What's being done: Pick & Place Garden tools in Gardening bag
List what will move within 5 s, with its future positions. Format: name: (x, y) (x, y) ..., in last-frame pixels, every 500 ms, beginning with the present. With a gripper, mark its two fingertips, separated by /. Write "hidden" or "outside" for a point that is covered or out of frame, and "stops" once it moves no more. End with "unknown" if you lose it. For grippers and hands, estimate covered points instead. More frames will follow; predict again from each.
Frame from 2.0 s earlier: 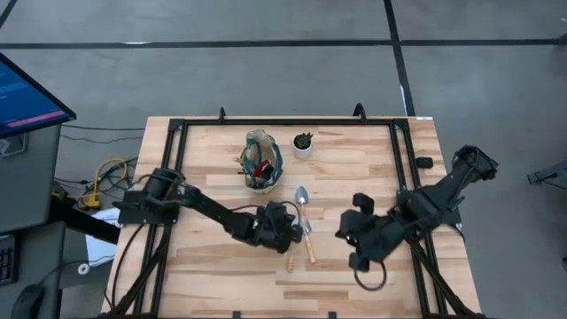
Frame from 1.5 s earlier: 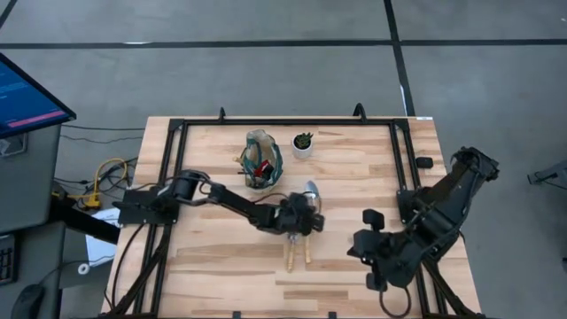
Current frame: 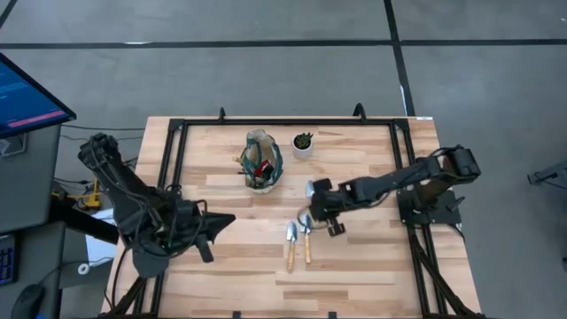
wide trowel with wooden handle: (313, 202) (313, 202) (313, 204) (313, 207) (315, 209) hidden (361, 233) hidden hidden hidden (312, 167)
robot's left gripper: (235, 215)/(235, 215) (236, 215)/(236, 215) (236, 217)/(236, 217) (236, 218)/(236, 218) (237, 219)/(237, 219) (235, 224)/(235, 224) (233, 227)/(233, 227) (233, 227)/(233, 228) (233, 227)/(233, 228) (233, 227)/(233, 227) (233, 222)/(233, 222)
robot's right gripper: (317, 211)/(317, 211) (311, 187)/(311, 187) (318, 195)/(318, 195) (298, 187)/(298, 187) (305, 194)/(305, 194) (327, 209)/(327, 209) (337, 216)/(337, 215) (347, 243)/(344, 231) (344, 248)/(341, 237) (341, 243)/(341, 240) (313, 183)/(314, 180)

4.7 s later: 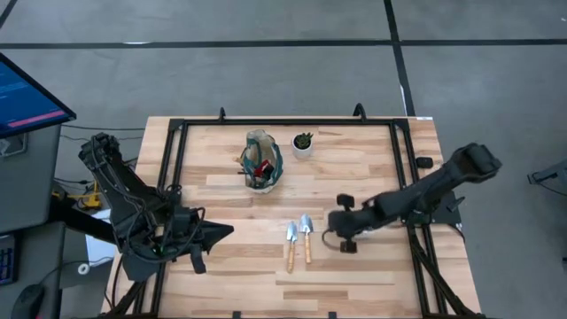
wide trowel with wooden handle: hidden (312, 167) (291, 152) (276, 142) (277, 135) (276, 139) (275, 142) (273, 145) (272, 149) stops
robot's left gripper: (233, 227)/(233, 227) (235, 216)/(235, 216) (239, 207)/(239, 207) (240, 204)/(240, 204) (240, 204)/(240, 204) (241, 201)/(241, 202) (241, 200)/(241, 200) (242, 197)/(242, 197) stops
robot's right gripper: (331, 231)/(331, 228) (302, 159)/(303, 156) (285, 140)/(286, 138) (267, 133)/(267, 130) (274, 123)/(274, 120) (269, 139)/(269, 136) (268, 139)/(267, 136) (269, 135)/(269, 132) (269, 138)/(269, 135) (268, 143)/(268, 140) (268, 144)/(267, 138)

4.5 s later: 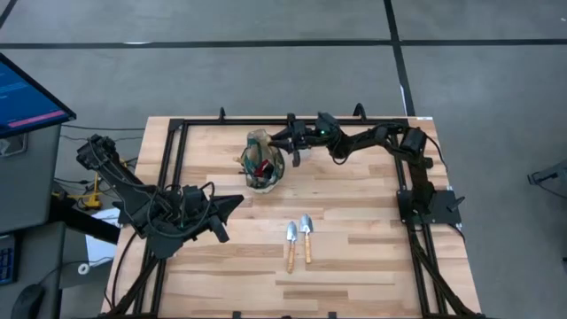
wide trowel with wooden handle: (307, 238) (307, 238) (307, 238) (307, 238) (307, 238) (307, 238) (306, 234) (304, 226) (299, 196) (287, 158) (275, 158)
robot's left gripper: (243, 195)/(243, 195) (243, 195)/(243, 195) (245, 200)/(245, 200) (243, 198)/(243, 198) (244, 203)/(244, 203) (240, 212)/(241, 214) (238, 219)/(239, 221) stops
robot's right gripper: (268, 143)/(268, 140) (268, 144)/(267, 138) (274, 144)/(272, 133) (315, 165)/(312, 152) (324, 237)/(316, 224) (318, 255)/(307, 247) (315, 255)/(305, 248) (311, 257)/(309, 254) (289, 197)/(288, 193) (284, 148)/(284, 145) (272, 153)/(273, 150)

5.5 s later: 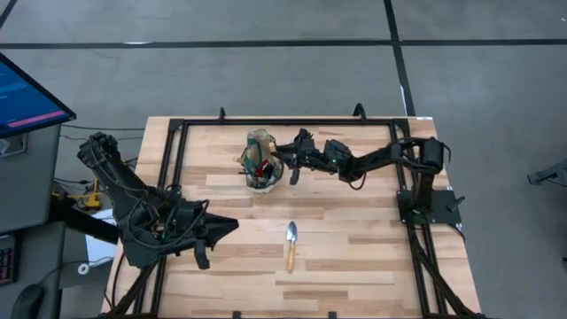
wide trowel with wooden handle: (275, 158) (272, 163) (278, 167) stops
narrow trowel with wooden handle: (291, 246) (291, 246) (291, 246) (291, 246) (291, 246) (291, 246) (291, 246) (291, 246) (297, 244) (291, 196) (292, 160)
robot's left gripper: (238, 220)/(238, 223) (238, 220)/(238, 223) (238, 220)/(238, 223) (238, 220)/(238, 223) (235, 214)/(237, 219) (226, 199)/(229, 209) (222, 197)/(225, 208) (220, 198)/(221, 210) (220, 199)/(221, 210) (222, 195)/(224, 204) (230, 166)/(233, 171)
robot's right gripper: (271, 151)/(272, 148) (269, 158)/(270, 155) (268, 162)/(271, 152) (287, 156)/(290, 140) (328, 187)/(336, 178) (310, 231)/(321, 225) (289, 241)/(301, 234) (288, 248)/(299, 242) (296, 246)/(298, 245) (291, 200)/(293, 198) (297, 104)/(297, 101)

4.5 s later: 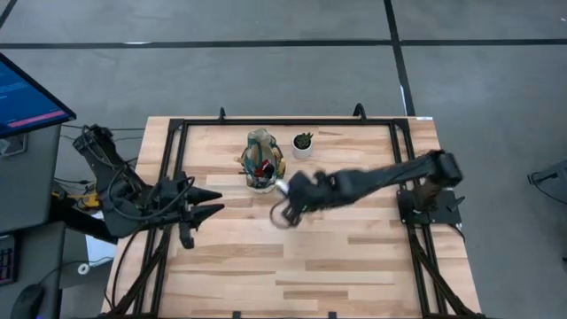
narrow trowel with wooden handle: (291, 196) (292, 160) (293, 124) (280, 118) (274, 118) (271, 122) (266, 128) (265, 127) (266, 123) (264, 125) (267, 131)
robot's left gripper: (222, 195)/(224, 204) (230, 166)/(233, 171) (230, 138)/(235, 140) (228, 125)/(233, 127) (228, 125)/(233, 126) (228, 125)/(233, 126) (230, 126)/(235, 128) (251, 129)/(252, 129) (232, 122)/(232, 122) (234, 136)/(234, 136) (237, 138)/(237, 138)
robot's right gripper: (291, 200)/(293, 198) (297, 104)/(297, 101) (300, 101)/(300, 99) (279, 116)/(279, 114) (273, 116)/(272, 114) (270, 117)/(270, 116) (264, 124)/(264, 122) (264, 122)/(265, 121) (265, 118)/(265, 117) (264, 120)/(265, 119) (265, 128)/(266, 126)

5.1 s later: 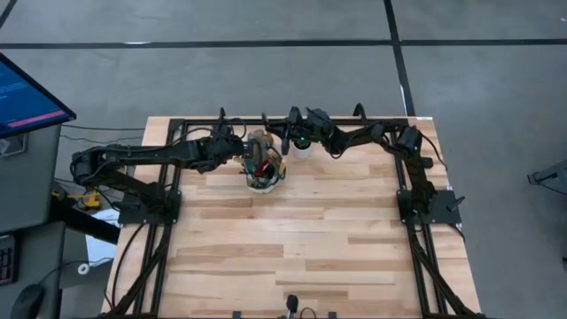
narrow trowel with wooden handle: (268, 132) (267, 137) (266, 142) (264, 147) stops
robot's left gripper: (238, 139)/(238, 139) (239, 139)/(239, 139) (244, 144)/(244, 144) (244, 144)/(244, 144) (241, 138)/(241, 138) (230, 128)/(230, 128) (195, 116)/(195, 116) (194, 137)/(194, 137) (203, 155)/(203, 155) (217, 167)/(217, 167) (222, 174)/(222, 174)
robot's right gripper: (266, 127)/(267, 125) (265, 135)/(265, 133) (263, 142)/(263, 140) (266, 144)/(267, 143) (264, 153)/(267, 145) (271, 142)/(273, 132) (330, 103)/(334, 90) (373, 121)/(375, 117) (373, 140)/(373, 139) (367, 153)/(367, 153) (363, 162)/(363, 162)

